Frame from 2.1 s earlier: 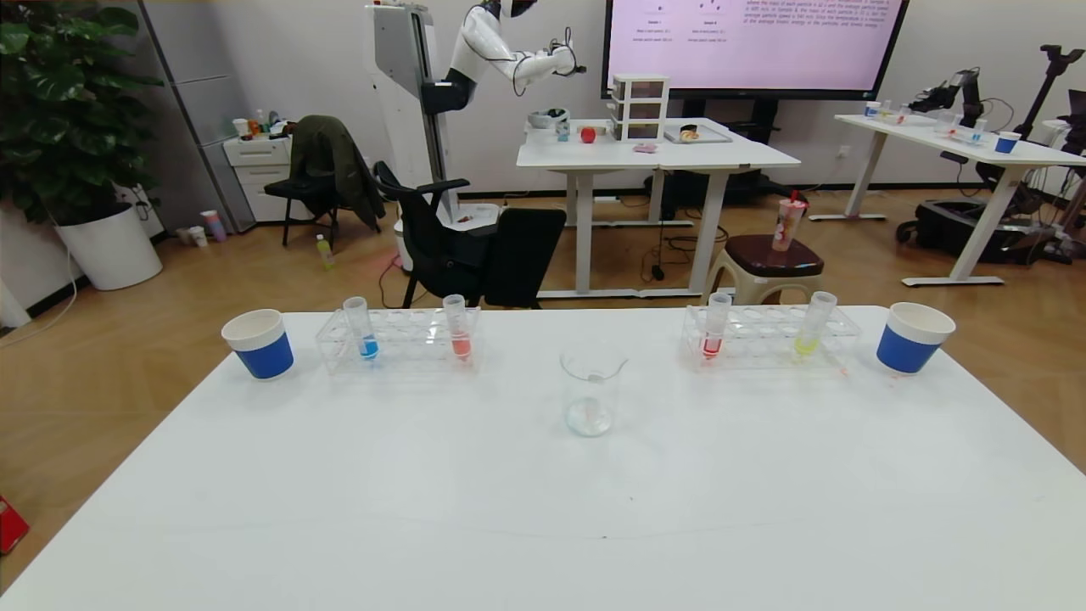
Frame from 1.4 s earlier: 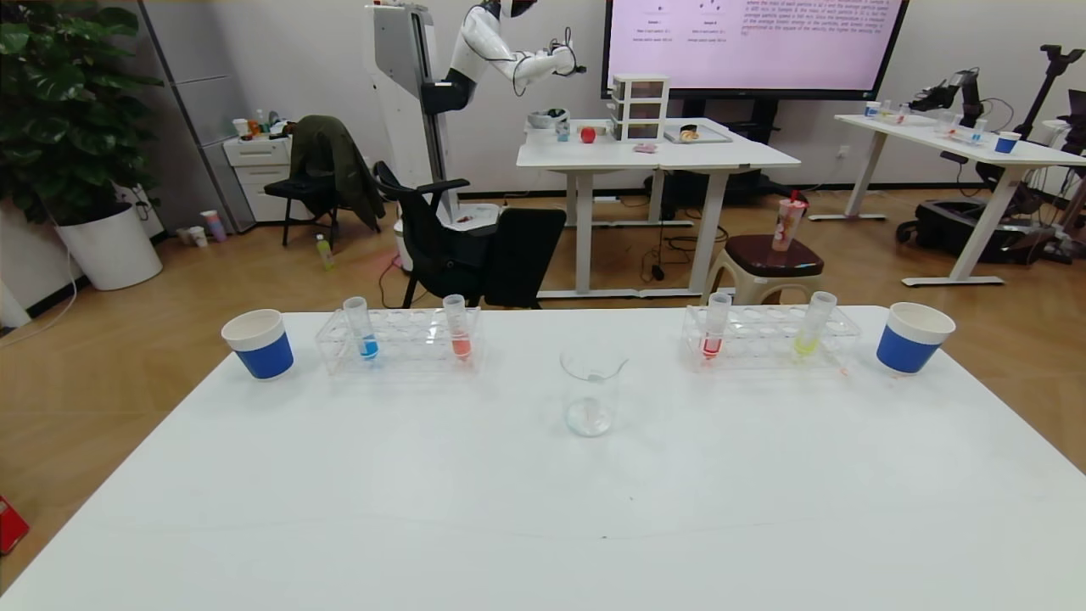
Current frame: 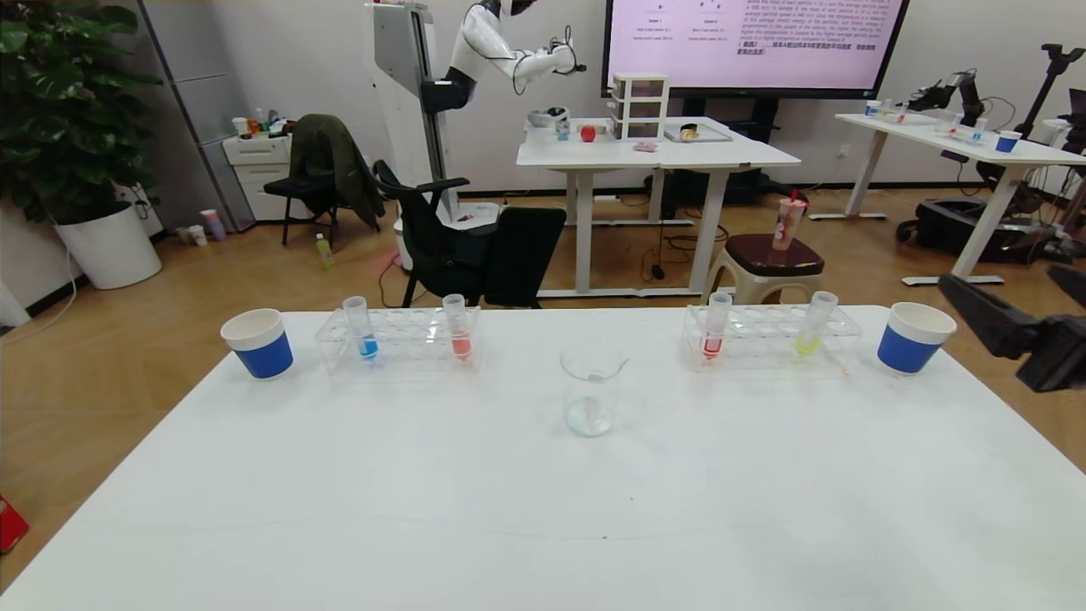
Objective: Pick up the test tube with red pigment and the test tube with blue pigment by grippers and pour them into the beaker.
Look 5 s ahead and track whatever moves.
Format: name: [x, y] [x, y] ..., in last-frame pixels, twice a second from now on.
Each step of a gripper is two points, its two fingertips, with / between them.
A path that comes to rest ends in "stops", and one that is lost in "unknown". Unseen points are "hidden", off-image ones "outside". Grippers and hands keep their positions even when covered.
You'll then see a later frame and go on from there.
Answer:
test tube with red pigment: [714, 328] [714, 328] [714, 328] [714, 328] [714, 328] [716, 328] [721, 304] [723, 273] [696, 263] [667, 264] [642, 284]
robot's right gripper: [952, 268]/[1054, 266] [810, 276]/[889, 273] [724, 299]/[788, 293] [702, 307]/[762, 301] [698, 297]/[753, 291] [714, 294]/[730, 292] [716, 274]/[732, 272] [724, 237]/[741, 235] [686, 228]/[702, 220] [646, 249]/[660, 233] [625, 276]/[636, 258]

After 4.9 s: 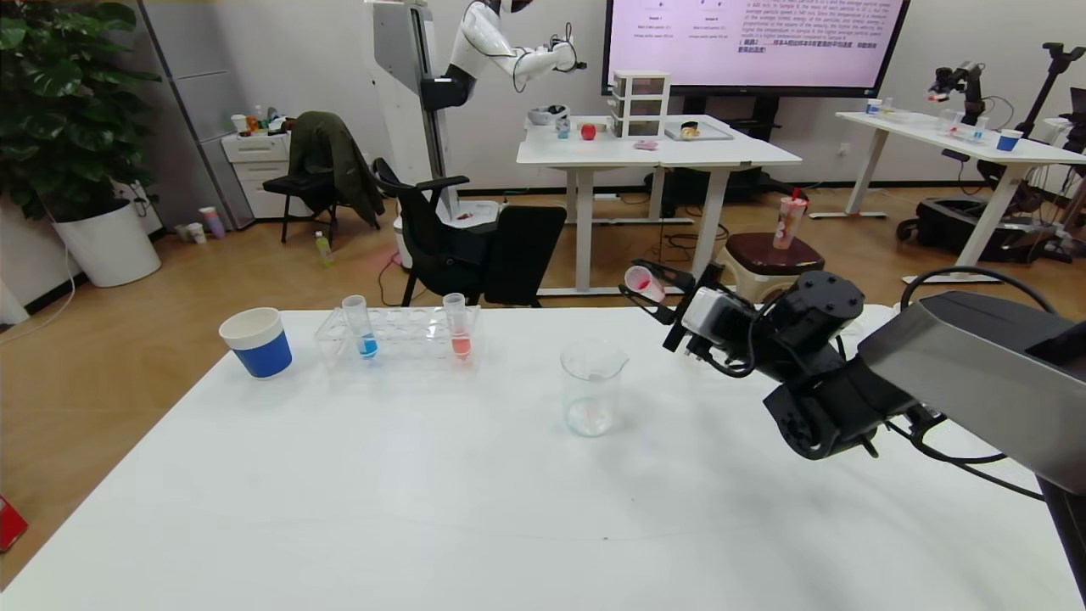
test tube with red pigment: [645, 283] [624, 290] [614, 294] [605, 296] [605, 296] [607, 293] [607, 288] [612, 278] [617, 269] [671, 244] [764, 233]
robot's right gripper: [626, 276]/[637, 257] [602, 287]/[611, 267] [592, 300]/[599, 282] [582, 299]/[589, 281] [584, 303]/[589, 286] [586, 300]/[592, 284] [587, 297]/[593, 281] [586, 299]/[591, 285] [587, 296]/[593, 280] [641, 227]/[654, 207] [756, 180]/[777, 173]

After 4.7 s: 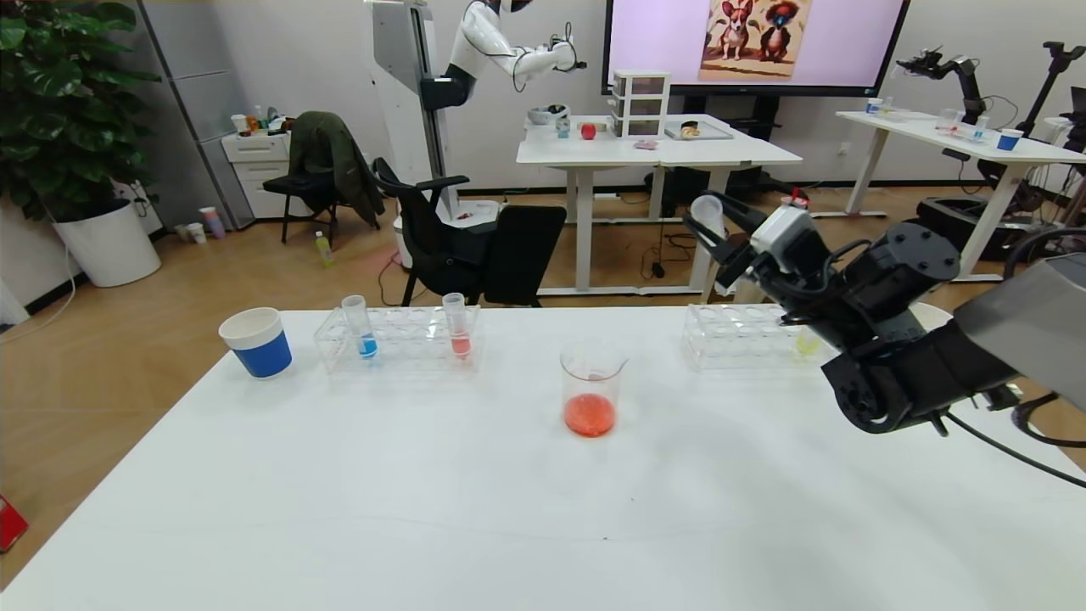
test tube with red pigment: [714, 236] [808, 230] [890, 248] [956, 257] [988, 266] [961, 291] [937, 311] [920, 332] stops
robot's right gripper: [690, 206]/[707, 190] [802, 185]/[824, 182] [882, 202]/[904, 202] [978, 195]/[1001, 197] [982, 226]/[1005, 228] [959, 248]/[980, 251] [940, 270]/[960, 272] [907, 285]/[980, 293] [895, 253]/[971, 259] [847, 202]/[931, 206] [938, 171]/[1044, 176]

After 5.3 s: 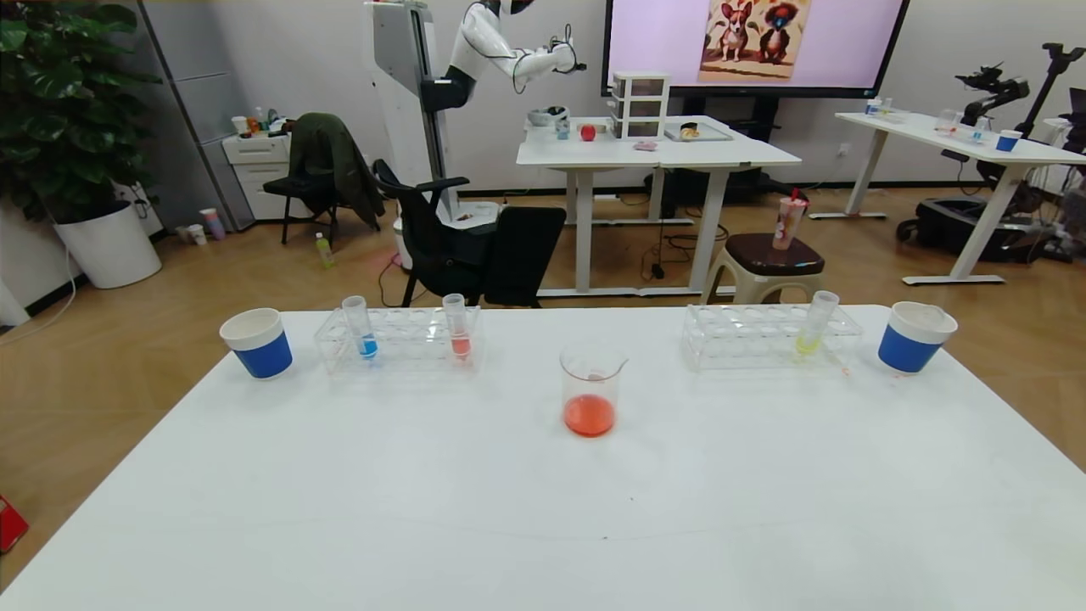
robot's left gripper: outside outside outside outside outside outside outside [99, 359]/[218, 379] [251, 318]/[335, 320] [302, 337]/[374, 336] [320, 316]/[387, 315]
robot's right gripper: [1074, 182]/outside outside outside outside outside stops

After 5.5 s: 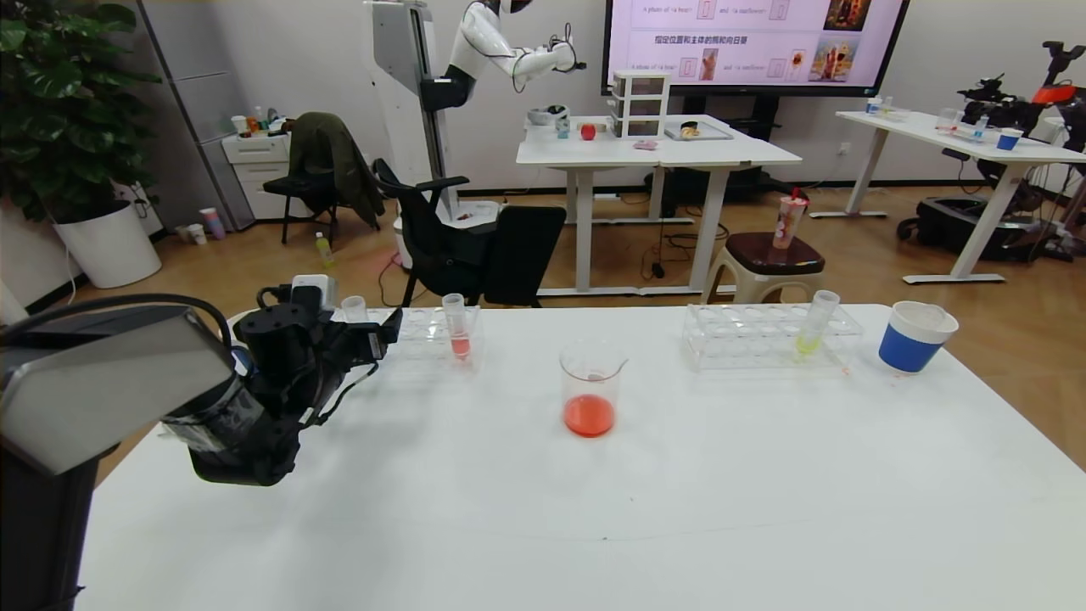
test tube with blue pigment: [361, 331] [361, 331] [361, 322] [353, 288] [394, 243] hidden hidden [577, 287] [571, 290] [563, 294] [562, 298]
robot's left gripper: [333, 313]/[397, 311] [340, 312]/[390, 310] [357, 302]/[374, 301] [346, 266]/[365, 265] [376, 226]/[396, 227] [508, 198]/[529, 209] [597, 258]/[614, 279] [602, 274]/[612, 298] [587, 259]/[592, 281] [589, 286]/[592, 305] [589, 295]/[591, 313]

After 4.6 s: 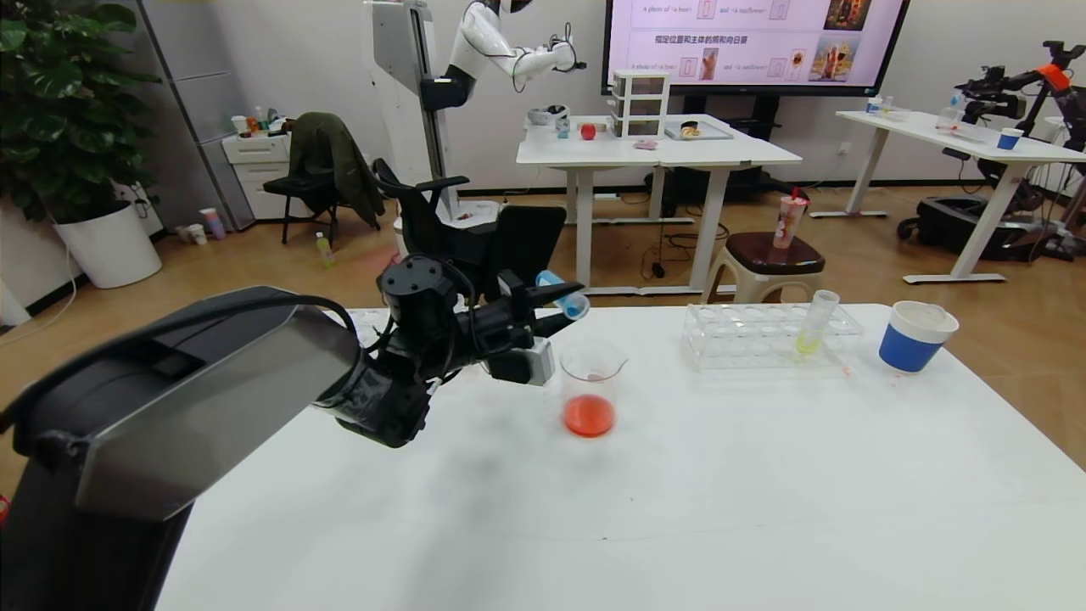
test tube with blue pigment: [562, 295] [563, 297] [566, 292] [561, 281] [546, 257] [530, 234] [498, 237] [460, 255] [421, 273] [287, 262] [220, 270]
robot's left gripper: [588, 289]/[591, 309] [590, 296]/[591, 314] [591, 290]/[591, 307] [592, 290]/[590, 305] [592, 288]/[591, 303] [572, 230]/[579, 250] [478, 179]/[500, 187] [450, 240]/[473, 240] [424, 252]/[447, 251] [281, 236]/[304, 234] [201, 244]/[224, 241]

